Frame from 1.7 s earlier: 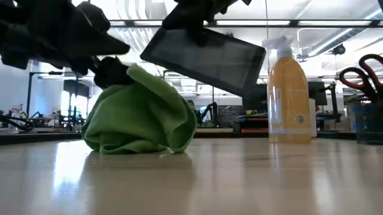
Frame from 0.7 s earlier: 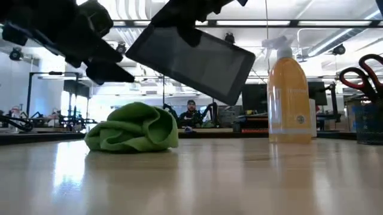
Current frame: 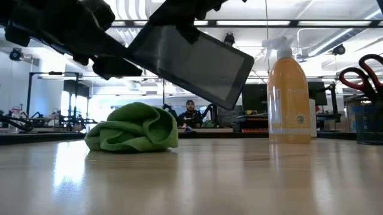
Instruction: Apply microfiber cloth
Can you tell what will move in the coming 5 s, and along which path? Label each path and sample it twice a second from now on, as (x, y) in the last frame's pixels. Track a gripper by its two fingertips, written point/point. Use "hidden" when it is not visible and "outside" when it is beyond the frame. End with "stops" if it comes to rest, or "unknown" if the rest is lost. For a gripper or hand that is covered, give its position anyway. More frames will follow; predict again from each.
green microfiber cloth: (133, 129) (133, 129) (133, 129) (133, 129) (133, 129) (133, 129) (133, 129) (133, 130) (135, 132) (134, 121) (117, 87)
black tablet: (189, 63) (193, 72) (194, 76) (193, 76) (193, 76) (182, 81) (172, 85) (162, 91) (156, 101) (159, 97) (166, 79)
left gripper: (133, 54)/(142, 73) (143, 67)/(143, 79) (148, 75)/(145, 81) (149, 76)/(146, 81) (150, 76)/(147, 81) (145, 77)/(143, 82) (141, 78)/(139, 84) (136, 82)/(134, 87) (130, 91)/(128, 96) (131, 86)/(129, 90) (133, 64)/(131, 69)
right gripper: (193, 44)/(184, 35) (193, 47)/(184, 39) (193, 48)/(184, 41) (192, 48)/(184, 41) (192, 48)/(184, 41) (172, 48)/(171, 46) (151, 48)/(159, 51) (131, 65)/(146, 71) (117, 133)/(139, 134) (125, 112)/(135, 114) (114, 47)/(122, 54)

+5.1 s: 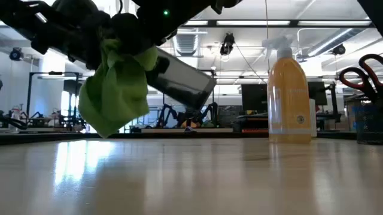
green microfiber cloth: (116, 88) (154, 75) (182, 61) (186, 55) (186, 66) (209, 79) (207, 83) (184, 77) (207, 80) (215, 100) (219, 107)
black tablet: (168, 76) (172, 68) (179, 62) (187, 62) (190, 55) (187, 45) (188, 43) (191, 45) (190, 44) (191, 83) (196, 88)
left gripper: (135, 61)/(133, 66) (140, 58)/(139, 63) (147, 58)/(146, 62) (153, 58)/(152, 62) (152, 51)/(151, 56) (148, 42)/(147, 47) (149, 41)/(148, 46) (152, 43)/(151, 48) (151, 42)/(150, 47) (157, 75)/(156, 80) (164, 80)/(163, 85)
right gripper: (113, 44)/(121, 51) (157, 38)/(165, 43) (184, 26)/(193, 28) (179, 17)/(188, 19) (172, 29)/(181, 31) (189, 40)/(197, 42) (190, 39)/(198, 41) (175, 32)/(183, 34) (206, 37)/(214, 39) (204, 62)/(212, 65) (189, 74)/(196, 77)

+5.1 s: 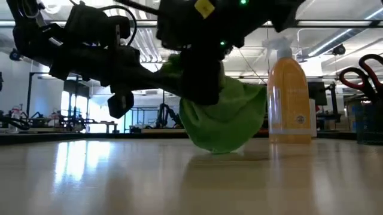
green microfiber cloth: (219, 107) (218, 105) (226, 105) (220, 97) (206, 75) (220, 86) (228, 91) (231, 96) (227, 100) (224, 90) (222, 81)
black tablet: (197, 87) (196, 81) (191, 67) (193, 73) (193, 67) (194, 55) (194, 53) (193, 51) (191, 48) (192, 50) (188, 44)
left gripper: (166, 80)/(165, 85) (164, 74)/(163, 79) (158, 54)/(157, 59) (158, 63)/(157, 68) (157, 58)/(156, 63) (156, 45)/(154, 49) (156, 44)/(154, 49) (155, 40)/(153, 45) (154, 36)/(153, 41) (155, 39)/(154, 44) (149, 30)/(148, 35)
right gripper: (186, 75)/(193, 79) (180, 70)/(187, 74) (185, 62)/(192, 66) (181, 61)/(189, 65) (169, 45)/(177, 48) (183, 44)/(190, 47) (203, 48)/(210, 51) (215, 52)/(223, 54) (205, 54)/(212, 56) (202, 48)/(209, 51) (210, 43)/(217, 45)

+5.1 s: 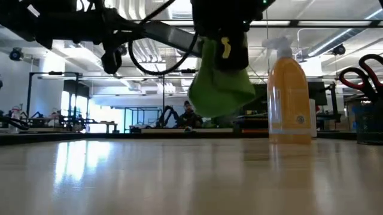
green microfiber cloth: (221, 79) (214, 89) (206, 98) (203, 103) (201, 105) (202, 101) (205, 92) (208, 82) (181, 107) (170, 123) (180, 125)
black tablet: (187, 42) (185, 41) (183, 40) (186, 49) (185, 45) (179, 52) (172, 74) (165, 97) (165, 112) (166, 121) (165, 122)
left gripper: (148, 28)/(147, 33) (150, 22)/(149, 26) (152, 15)/(150, 20) (161, 28)/(159, 33) (160, 21)/(159, 26) (150, 26)/(149, 31) (138, 52)/(137, 56) (127, 77)/(125, 82) (129, 95)/(127, 102) (132, 106)/(130, 114) (135, 107)/(132, 115)
right gripper: (212, 42)/(219, 44) (206, 48)/(213, 50) (199, 54)/(207, 56) (192, 62)/(199, 64) (182, 71)/(189, 74) (181, 67)/(189, 70) (187, 53)/(194, 56) (193, 39)/(200, 42) (163, 81)/(172, 83) (150, 108)/(159, 110) (161, 112)/(170, 114)

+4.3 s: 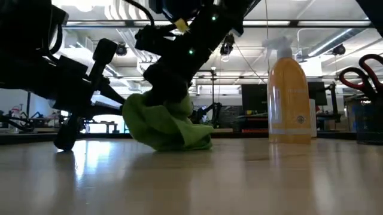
green microfiber cloth: (166, 122) (176, 124) (187, 126) (197, 128) (202, 127) (206, 125) (209, 123) (213, 121) (218, 117) (233, 128) (235, 128)
left gripper: (130, 105)/(129, 113) (134, 106)/(131, 114) (137, 108)/(134, 115) (140, 109)/(136, 116) (141, 108)/(137, 115) (138, 107)/(135, 116) (136, 107)/(133, 116) (133, 106)/(131, 117) (133, 108)/(131, 118) (134, 108)/(131, 118) (133, 109)/(130, 122)
right gripper: (145, 106)/(154, 108) (157, 110)/(166, 112) (168, 115)/(177, 117) (180, 120)/(188, 121) (181, 120)/(190, 121) (177, 115)/(186, 116) (173, 110)/(182, 112) (169, 105)/(178, 107) (178, 107)/(187, 110) (196, 128)/(206, 130) (206, 127)/(215, 128)

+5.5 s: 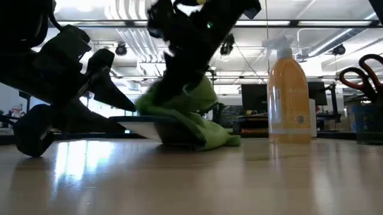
green microfiber cloth: (186, 115) (175, 116) (169, 121) (202, 109) (229, 123) (208, 111) (205, 106) (211, 103) (175, 101) (98, 106) (101, 134)
black tablet: (159, 130) (160, 128) (159, 129) (161, 128) (165, 129) (174, 131) (180, 135) (184, 139) (186, 142) stops
left gripper: (136, 110)/(126, 130) (136, 103)/(131, 126) (136, 101)/(132, 128) (141, 102)/(133, 127) (145, 104)/(139, 128) (148, 106)/(143, 128) (153, 112)/(149, 128) (158, 119)/(155, 127) (145, 107)/(142, 112) (119, 77)/(115, 84) (141, 84)/(136, 92)
right gripper: (154, 104)/(163, 105) (136, 100)/(145, 102) (126, 105)/(135, 107) (178, 94)/(186, 96) (206, 118)/(214, 119) (180, 99)/(188, 101) (180, 90)/(188, 91) (189, 86)/(197, 87) (164, 72)/(172, 74) (99, 46)/(106, 53) (85, 30)/(86, 49)

